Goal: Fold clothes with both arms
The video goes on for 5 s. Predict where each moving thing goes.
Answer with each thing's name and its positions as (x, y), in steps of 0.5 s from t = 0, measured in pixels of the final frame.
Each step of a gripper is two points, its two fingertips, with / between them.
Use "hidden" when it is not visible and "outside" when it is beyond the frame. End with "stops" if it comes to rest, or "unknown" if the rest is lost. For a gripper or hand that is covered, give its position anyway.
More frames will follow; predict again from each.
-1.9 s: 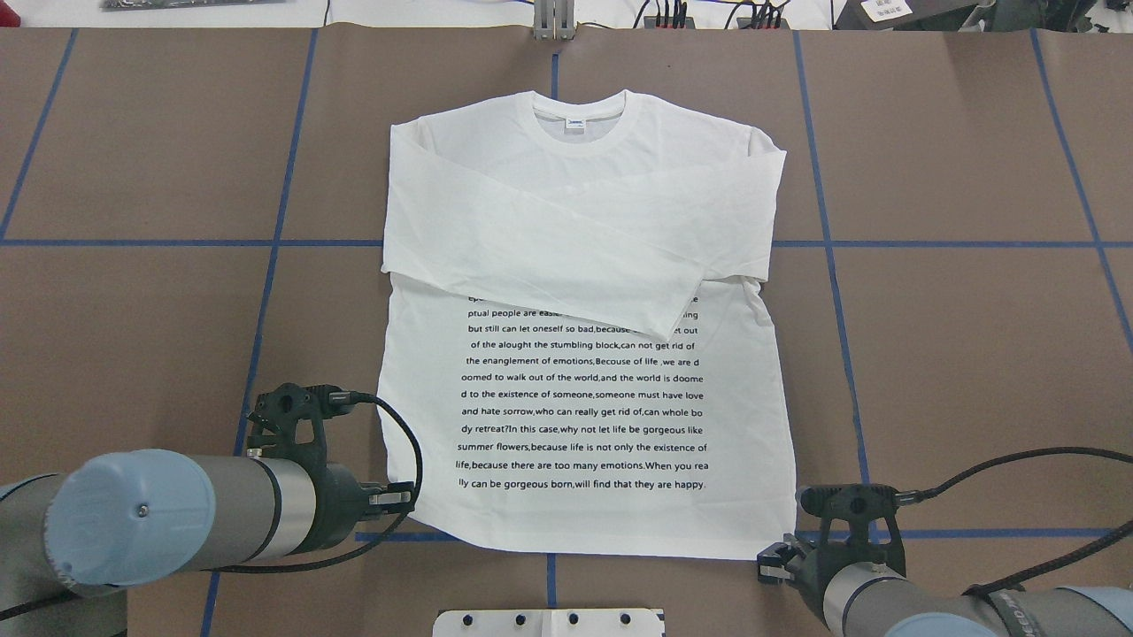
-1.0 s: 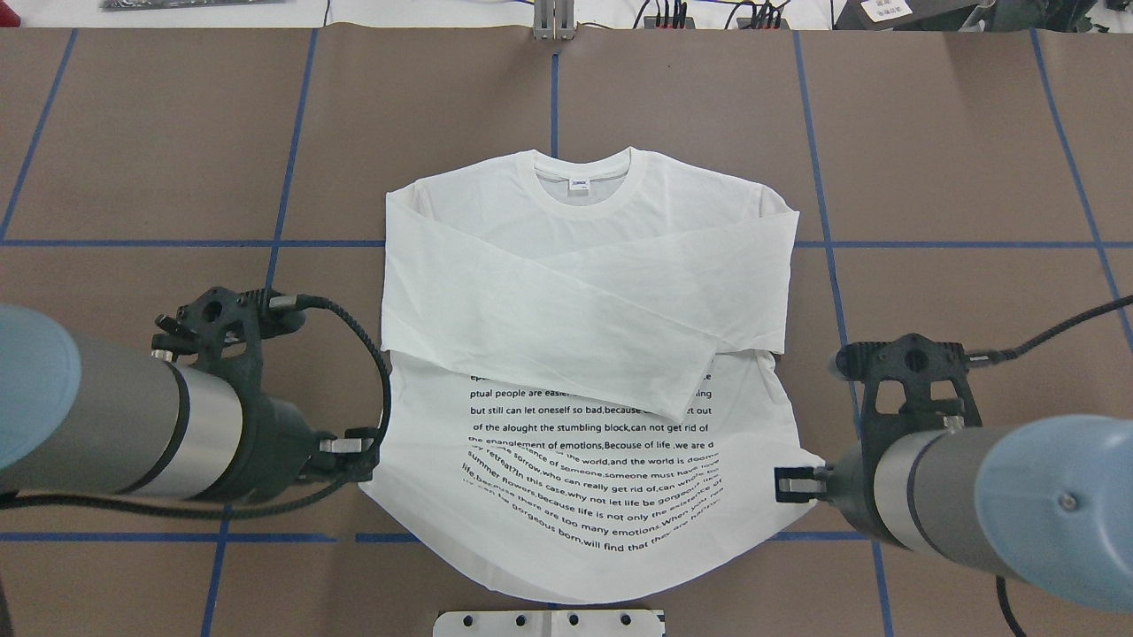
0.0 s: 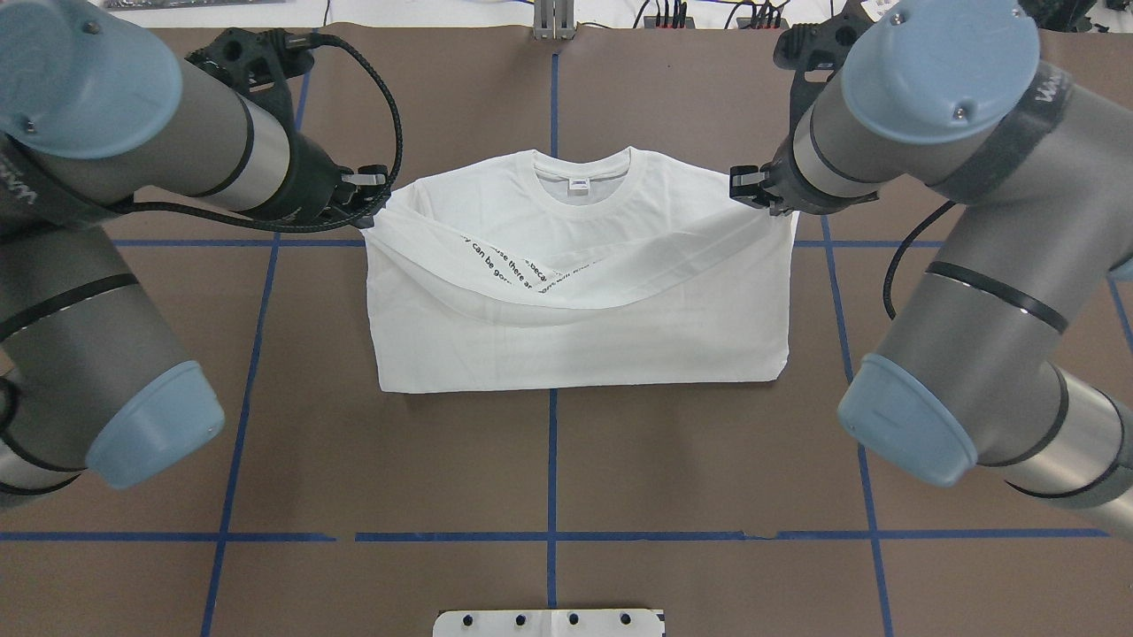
white long-sleeve shirt: (579, 278) (584, 276) (584, 276) (584, 276) (584, 276) (584, 276) (584, 276) (584, 275) (556, 273) (488, 268) (446, 246)
robot's left gripper: (366, 219)/(366, 219) (384, 203)/(385, 203) (394, 205)/(394, 205) (395, 208)/(403, 206) (366, 259)/(427, 250) (371, 351)/(433, 346) (392, 359)/(427, 355) (404, 357)/(405, 357) (355, 342)/(356, 342) (263, 226)/(264, 226) (257, 118)/(258, 118)
robot's right gripper: (775, 208)/(778, 208) (760, 181)/(763, 181) (761, 193)/(763, 193) (756, 200)/(768, 199) (726, 206)/(791, 200) (726, 207)/(794, 200) (726, 206)/(794, 200) (725, 209)/(793, 202) (716, 216)/(783, 209) (710, 225)/(775, 218) (694, 232)/(759, 225)

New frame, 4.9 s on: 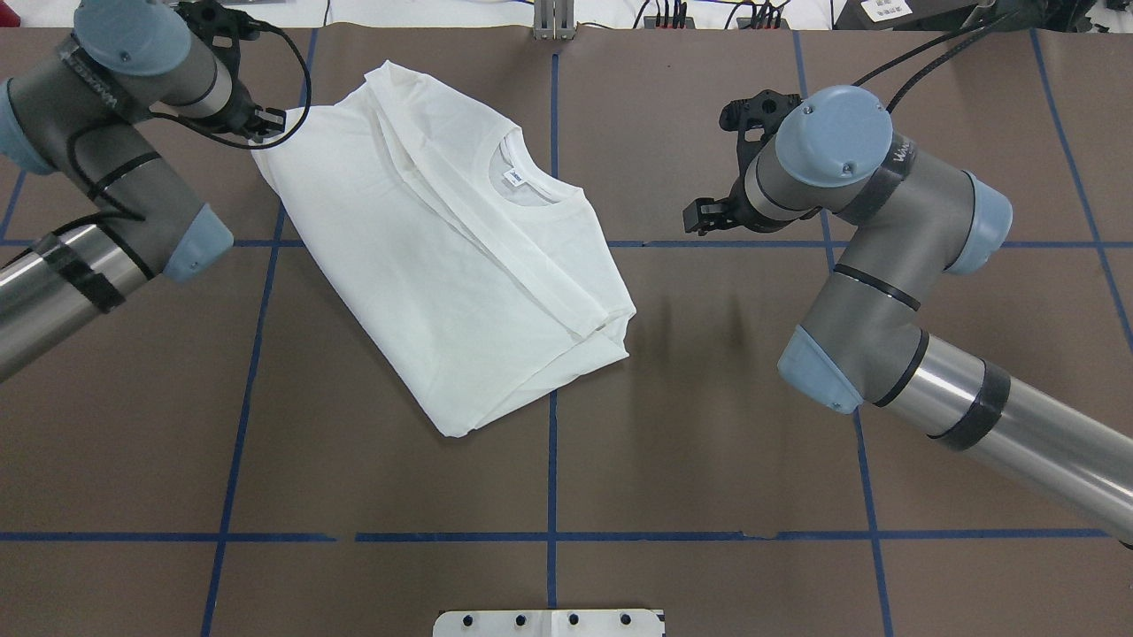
white long-sleeve shirt: (450, 250) (436, 237) (436, 237) (436, 237) (436, 237) (436, 237) (446, 247) (481, 285) (515, 330) stops
robot's left gripper: (257, 137)/(258, 137) (246, 104)/(267, 108) (230, 121)/(292, 125) (258, 143)/(321, 144) (262, 146)/(325, 146) (263, 146)/(326, 147) (263, 147)/(326, 147) (258, 151)/(321, 151) stops
robot's right gripper: (701, 229)/(766, 221) (643, 250)/(709, 250) (584, 286)/(644, 305) (589, 302)/(637, 329) (597, 312)/(623, 330) (603, 320)/(611, 326) (610, 327)/(610, 327) (661, 405)/(661, 405) (672, 467)/(672, 467) (640, 443)/(685, 455) (589, 332)/(661, 341)

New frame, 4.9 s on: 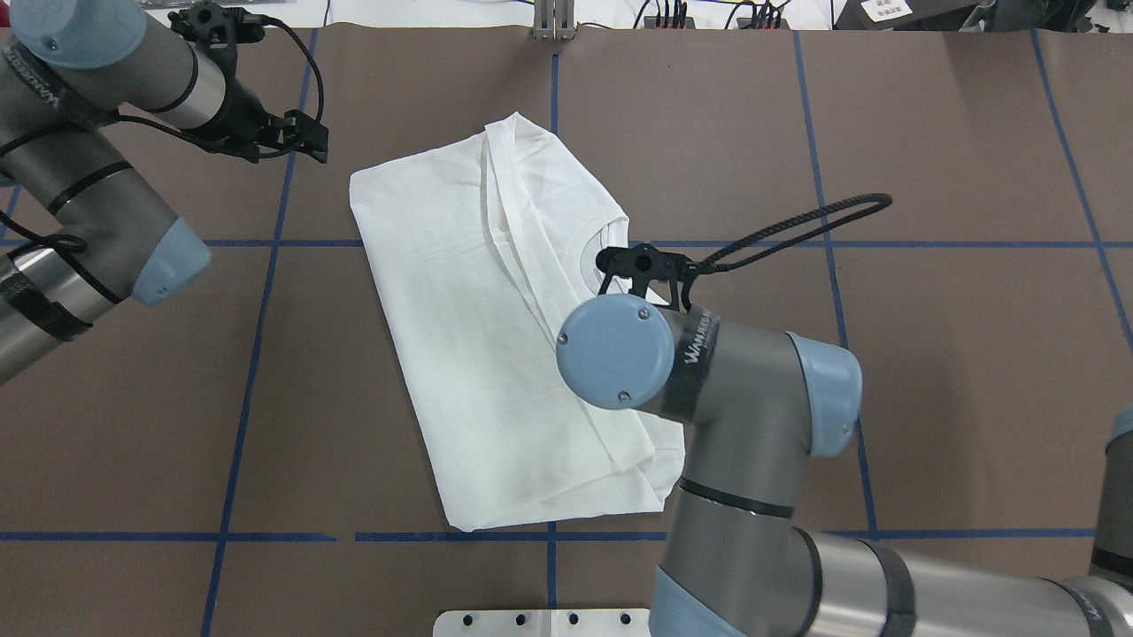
robot's right gripper: (603, 357)/(676, 367) (538, 276)/(602, 284) (496, 243)/(556, 246) (483, 230)/(542, 229) (486, 234)/(544, 230) (497, 236)/(554, 227) (526, 219)/(580, 202) (581, 197)/(633, 173) (578, 178)/(633, 155) (528, 213)/(589, 202) (533, 257)/(580, 251)

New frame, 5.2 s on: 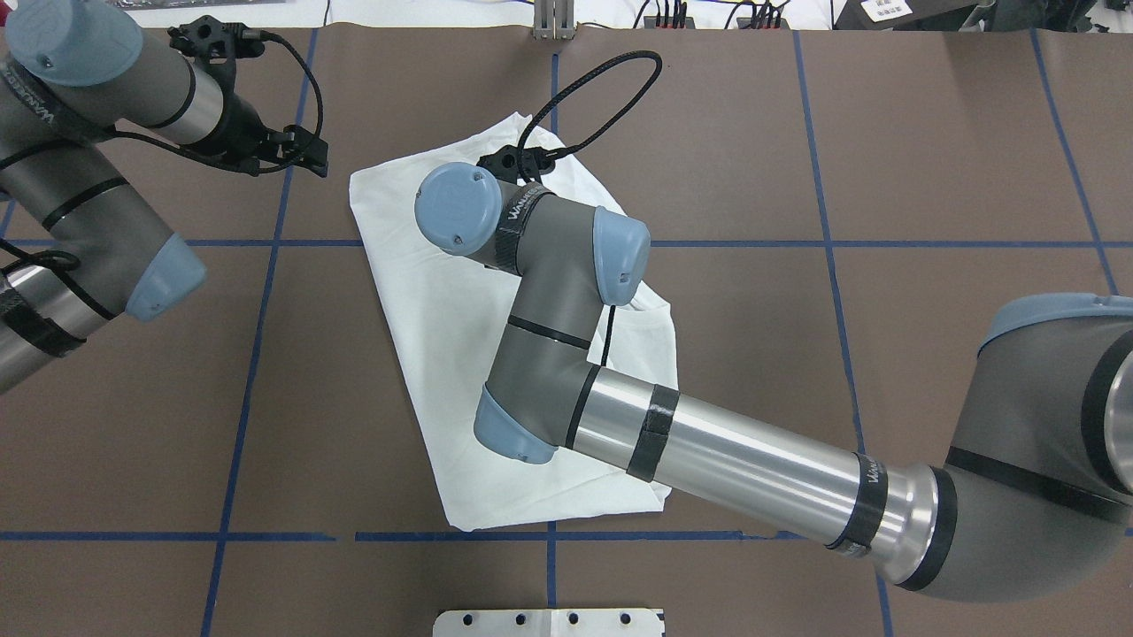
robot's right gripper: (540, 265)/(576, 260) (539, 288)/(566, 284) (544, 295)/(569, 292) (563, 285)/(564, 285) (608, 259)/(613, 258) (605, 260)/(630, 254) (590, 283)/(632, 274) (593, 326)/(650, 313) (621, 349)/(684, 333) (657, 361)/(722, 343) (589, 345)/(652, 332)

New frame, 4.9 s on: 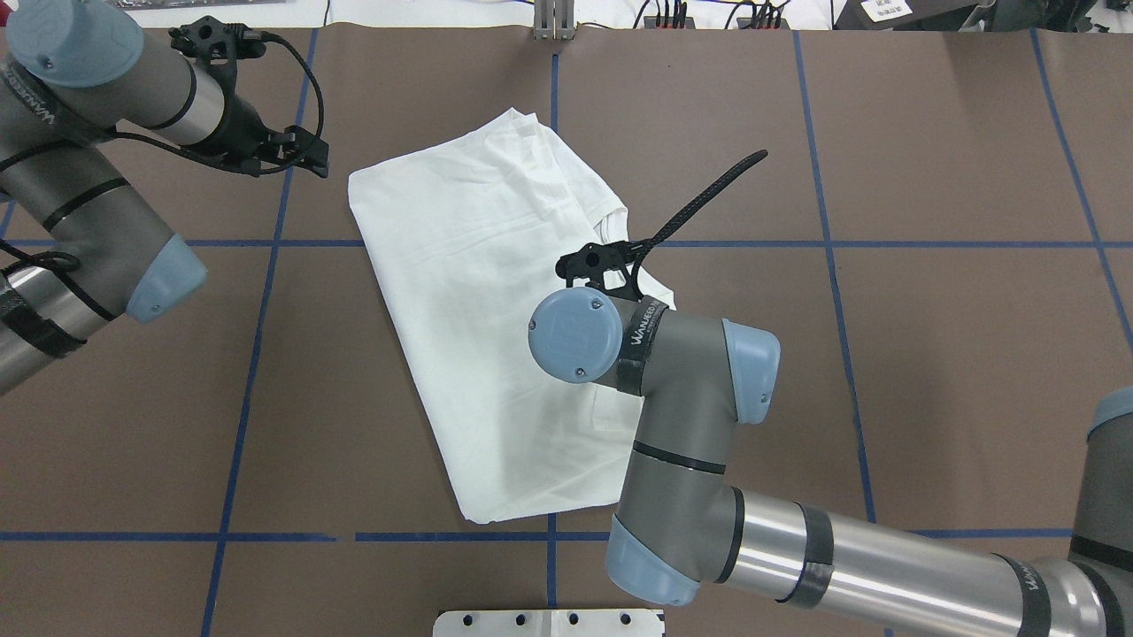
robot's left gripper: (261, 170)/(324, 172) (262, 171)/(325, 173) (264, 173)/(327, 175) (266, 173)/(328, 175) (267, 173)/(329, 176) (267, 173)/(330, 175) (305, 242)/(368, 235) (367, 383)/(430, 362) (418, 478)/(472, 446) (436, 502)/(488, 471) (452, 505)/(497, 478)
robot's right gripper: (605, 349)/(669, 335) (581, 339)/(644, 328) (598, 340)/(661, 328) (615, 339)/(677, 326) (669, 355)/(731, 336) (700, 364)/(762, 340) (662, 335)/(731, 317) (668, 322)/(736, 308) stops

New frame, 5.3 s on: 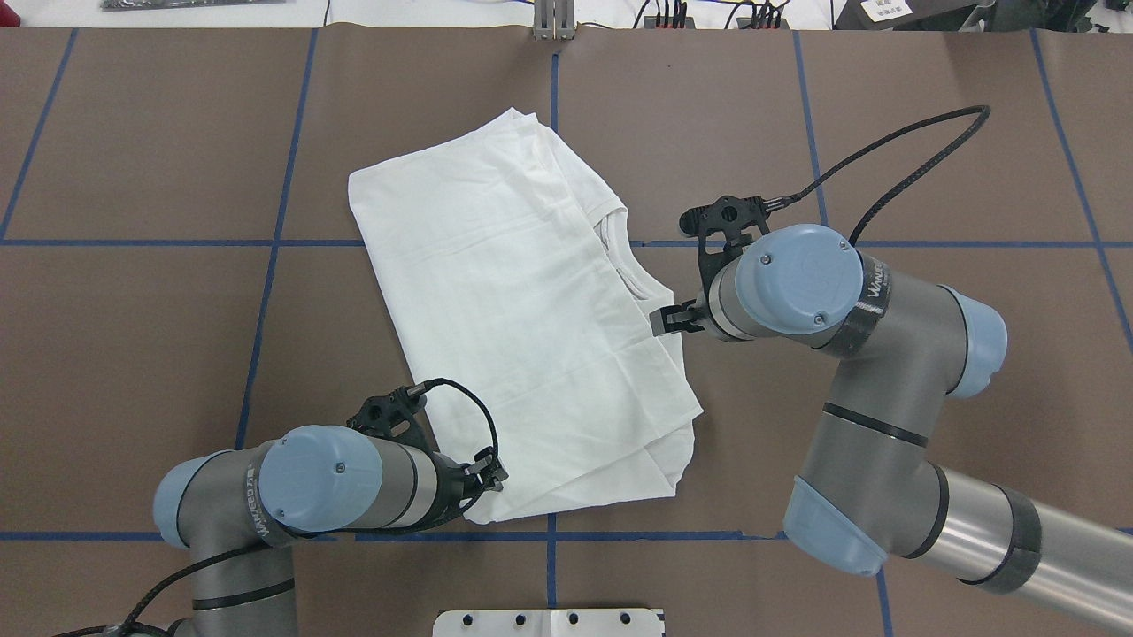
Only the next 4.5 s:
robot's left gripper: (458, 505)/(496, 482) (465, 512)/(498, 492) (484, 502)/(485, 501) (475, 472)/(476, 471) (443, 459)/(444, 459) (427, 468)/(428, 467) stops
robot's right gripper: (672, 323)/(741, 310) (674, 325)/(743, 311) (674, 325)/(743, 312) (661, 341)/(731, 341) (649, 377)/(718, 391) (650, 412)/(717, 435) (643, 435)/(701, 466) (640, 433)/(686, 460) (637, 436)/(680, 461) (641, 442)/(667, 457)

